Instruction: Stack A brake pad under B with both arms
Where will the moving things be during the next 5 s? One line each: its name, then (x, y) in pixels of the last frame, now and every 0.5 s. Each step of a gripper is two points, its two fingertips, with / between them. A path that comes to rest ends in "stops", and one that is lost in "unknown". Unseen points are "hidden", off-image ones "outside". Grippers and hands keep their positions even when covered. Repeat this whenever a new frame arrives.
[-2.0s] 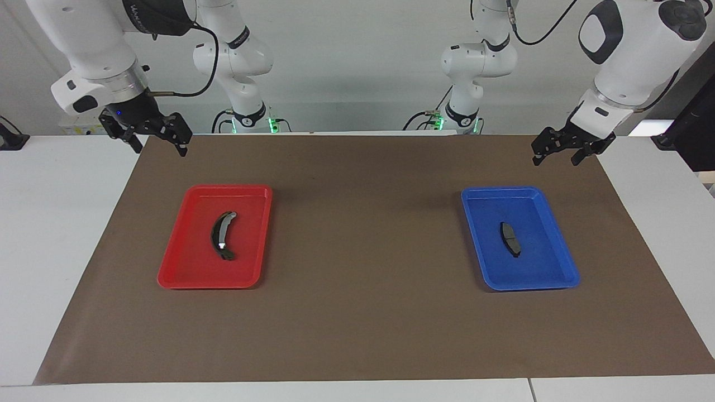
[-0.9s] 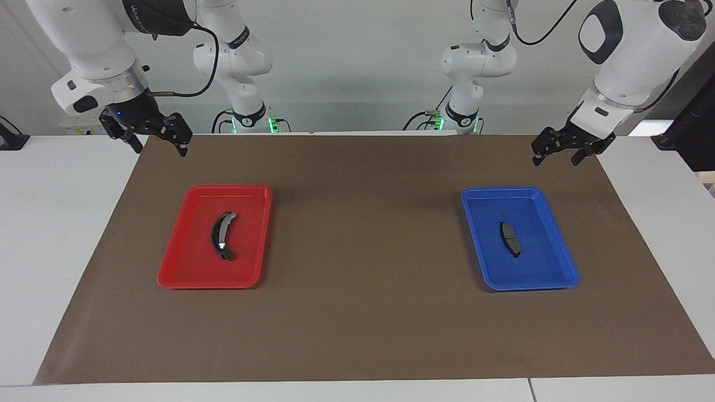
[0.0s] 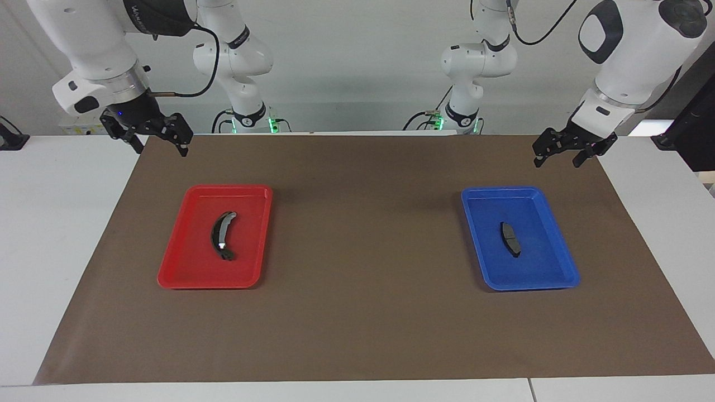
flat dark brake pad: (511, 238) (511, 238) (511, 238) (511, 238) (511, 238) (511, 238) (512, 236) (454, 229) (396, 224) (375, 229) (376, 230)
robot's left gripper: (540, 164)/(576, 163) (537, 166)/(574, 165) (531, 178)/(566, 178) (509, 223)/(540, 222) (497, 242)/(526, 241) (502, 242)/(522, 242) (509, 240)/(522, 241) (458, 236)/(471, 237) (387, 226)/(400, 226) (369, 233)/(381, 233) (369, 236)/(396, 233)
robot's right gripper: (141, 150)/(183, 153) (141, 150)/(183, 153) (141, 150)/(183, 153) (141, 150)/(183, 153) (141, 150)/(183, 153) (141, 150)/(183, 153) (141, 149)/(183, 152) (141, 149)/(182, 153) (158, 179)/(196, 182) (189, 223)/(222, 222) (202, 230)/(232, 228)

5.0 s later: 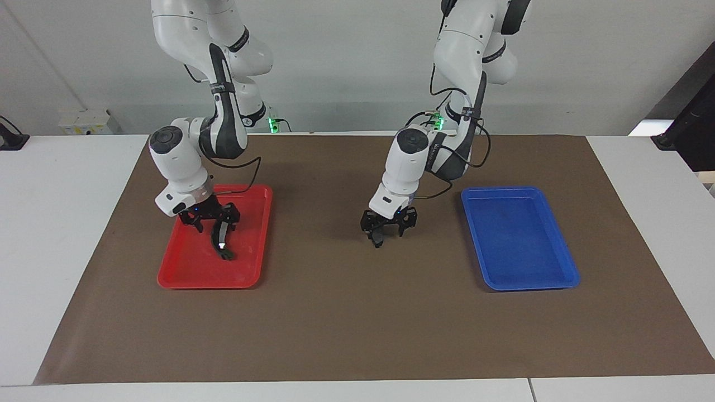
curved black and silver brake shoe: (223, 236) (223, 236) (220, 235) (290, 227) (346, 232) (369, 230) (374, 227) stops
robot's left gripper: (370, 236)/(398, 234) (439, 226)/(470, 224) (516, 197)/(550, 200) (540, 162)/(576, 166) (540, 156)/(576, 161) (542, 156)/(578, 160) (542, 156)/(578, 160) (544, 157)/(580, 161) stops
robot's right gripper: (202, 231)/(232, 229) (206, 237)/(231, 235) (211, 237)/(225, 236) (273, 226)/(288, 225) (339, 232)/(353, 232) (361, 229)/(375, 229) (361, 228)/(375, 228) (362, 227)/(375, 226) (360, 226)/(375, 226) (355, 223)/(384, 222) (263, 224)/(299, 228)

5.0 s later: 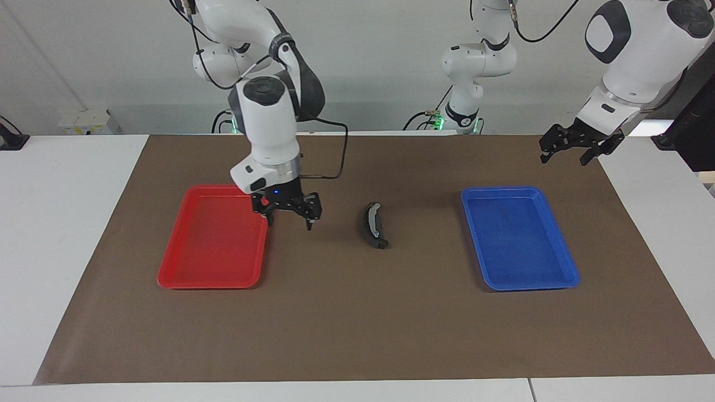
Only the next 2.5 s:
robot's right gripper: (273, 224)/(308, 228) (185, 203)/(224, 208) (151, 146)/(191, 153) (146, 142)/(184, 149) (149, 142)/(188, 148) (149, 141)/(190, 143)

